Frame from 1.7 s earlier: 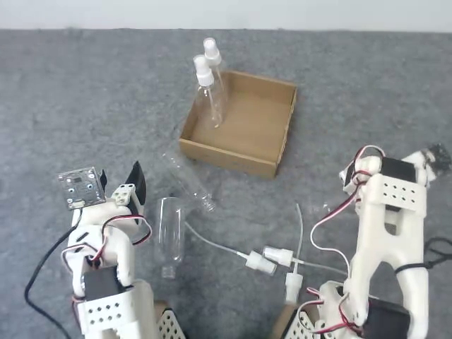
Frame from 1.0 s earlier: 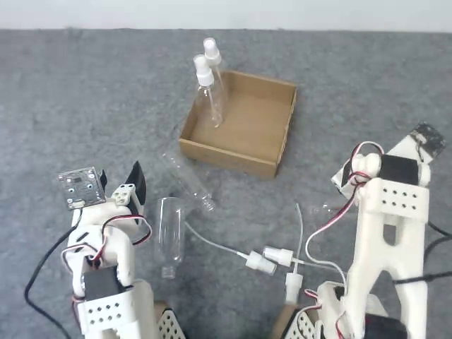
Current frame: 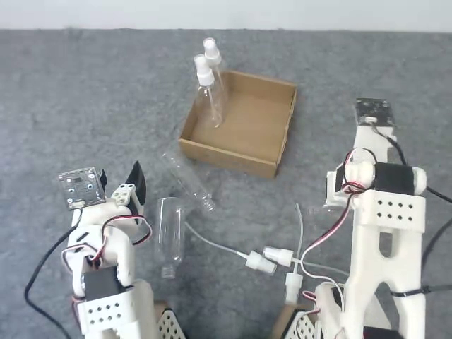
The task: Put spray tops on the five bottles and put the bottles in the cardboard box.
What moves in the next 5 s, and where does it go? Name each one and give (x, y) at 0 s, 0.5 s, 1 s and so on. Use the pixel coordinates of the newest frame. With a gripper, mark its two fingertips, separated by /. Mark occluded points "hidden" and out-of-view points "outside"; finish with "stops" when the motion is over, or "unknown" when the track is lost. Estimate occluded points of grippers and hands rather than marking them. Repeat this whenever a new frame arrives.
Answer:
right gripper: (352, 213)/(389, 213) (344, 226)/(374, 208) (342, 231)/(364, 202) (341, 233)/(359, 202) (343, 234)/(357, 202) (341, 234)/(360, 204) (338, 232)/(363, 206) (334, 230)/(364, 207) (332, 229)/(363, 208) (331, 228)/(357, 208) (331, 229)/(355, 209)

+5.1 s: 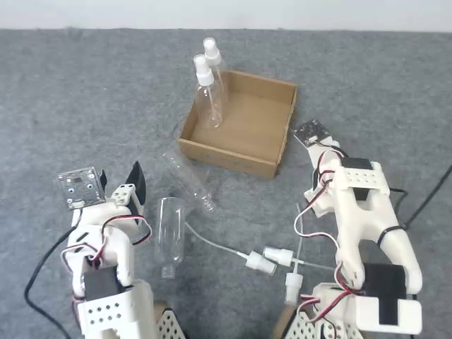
clear plastic bottle: hidden hidden hidden (305, 197) (302, 193) (298, 188) (295, 186) (295, 185) (295, 185) (315, 182) (358, 178)
left gripper: (103, 169)/(137, 161) (103, 169)/(137, 161) (103, 169)/(137, 161) (103, 169)/(137, 161) (103, 169)/(137, 161) (103, 169)/(137, 161) (103, 169)/(137, 161) (103, 169)/(137, 161) (105, 173)/(139, 166) (108, 168)/(145, 164) (133, 161)/(172, 169)
right gripper: (331, 229)/(355, 210) (331, 228)/(355, 209) (323, 219)/(349, 201) (288, 198)/(320, 185) (278, 189)/(312, 180) (276, 184)/(311, 177) (275, 183)/(309, 176) (275, 180)/(309, 175) (276, 180)/(310, 176) (296, 173)/(331, 174) (342, 163)/(376, 175)

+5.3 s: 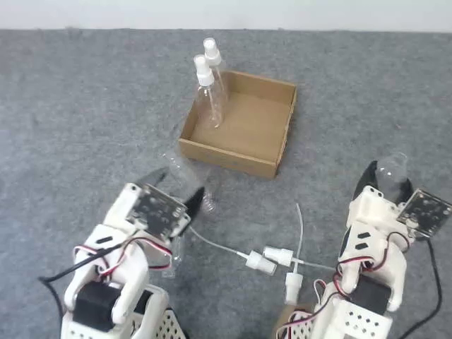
clear plastic bottle: (390, 179) (393, 179) (396, 179) (398, 179) (398, 179) (398, 179) (398, 179) (398, 179) (380, 172) (354, 168) (327, 165)
white spray top with curved tube: (249, 256) (249, 256) (249, 256) hidden hidden hidden hidden hidden hidden (227, 183) (194, 167)
white spray top with long tube: (290, 259) (290, 259) (290, 259) (290, 259) (290, 259) (291, 256) (292, 250) stops
left gripper: (168, 168)/(203, 187) (200, 198)/(225, 222) (231, 228)/(246, 257) (251, 245)/(252, 274) (256, 250)/(248, 275) (257, 251)/(248, 270) (258, 251)/(252, 264) (239, 229)/(246, 242) (247, 219)/(259, 232) (227, 186)/(243, 196) (186, 162)/(207, 167)
right gripper: (375, 160)/(408, 178) (379, 160)/(411, 178) (383, 160)/(415, 178) (385, 160)/(416, 178) (386, 160)/(417, 179) (386, 160)/(417, 179) (386, 160)/(417, 179) (386, 160)/(417, 179) (366, 155)/(399, 170) (337, 153)/(372, 164) (309, 155)/(344, 158)

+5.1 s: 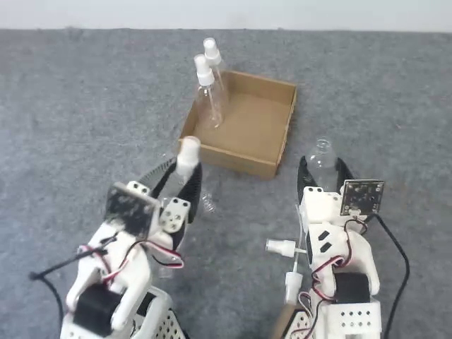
clear plastic bottle: (322, 165) (319, 168) (317, 168) (315, 160) (279, 159) (256, 170) (232, 181) (223, 190) (217, 198) stops
white spray top with curved tube: (186, 163) (174, 161) (164, 159) (158, 157) (137, 150) (113, 140) (88, 130) (83, 151) (104, 154) (130, 147) (133, 148)
left gripper: (177, 158)/(199, 162) (165, 155)/(187, 158) (156, 152)/(178, 155) (149, 152)/(172, 153) (127, 147)/(150, 145) (101, 139)/(129, 134) (76, 130)/(107, 123) (73, 153)/(105, 145) (91, 157)/(126, 150) (117, 149)/(149, 144) (119, 149)/(152, 144)
right gripper: (304, 155)/(338, 157) (300, 159)/(334, 160) (298, 160)/(333, 160) (293, 151)/(331, 147) (252, 154)/(291, 139) (228, 167)/(264, 148) (205, 180)/(238, 156) (196, 190)/(226, 166) (189, 199)/(217, 172) stops

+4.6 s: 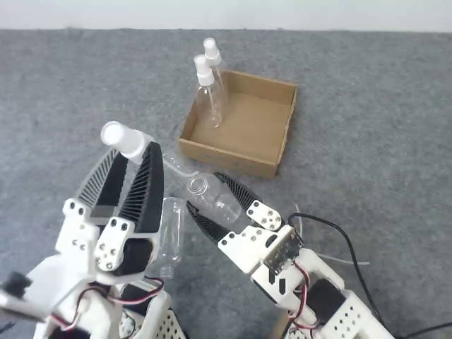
white spray top with curved tube: (136, 145) (133, 148) (129, 154) (136, 152) (167, 147) (175, 149) (183, 151) (190, 157) (192, 177) stops
left gripper: (123, 147)/(154, 142) (119, 150)/(151, 145) (115, 155)/(148, 150) (122, 152)/(155, 148) (156, 143)/(184, 143) (164, 144)/(191, 146) (171, 145)/(197, 148) (177, 149)/(204, 154) (178, 159)/(213, 168) (164, 159)/(193, 164) (164, 160)/(188, 164)

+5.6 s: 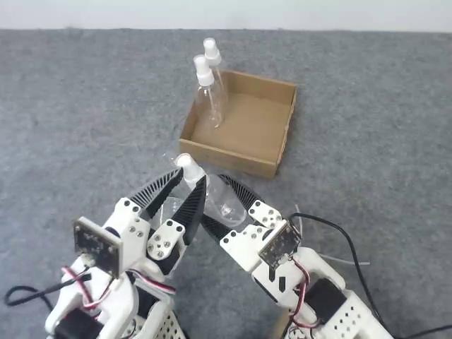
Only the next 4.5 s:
left gripper: (182, 168)/(206, 175) (176, 166)/(205, 174) (157, 157)/(207, 167) (174, 160)/(208, 167) (176, 162)/(210, 169) (167, 162)/(212, 174) (159, 162)/(212, 177) (151, 160)/(205, 172) (129, 155)/(182, 157) (105, 141)/(155, 131)

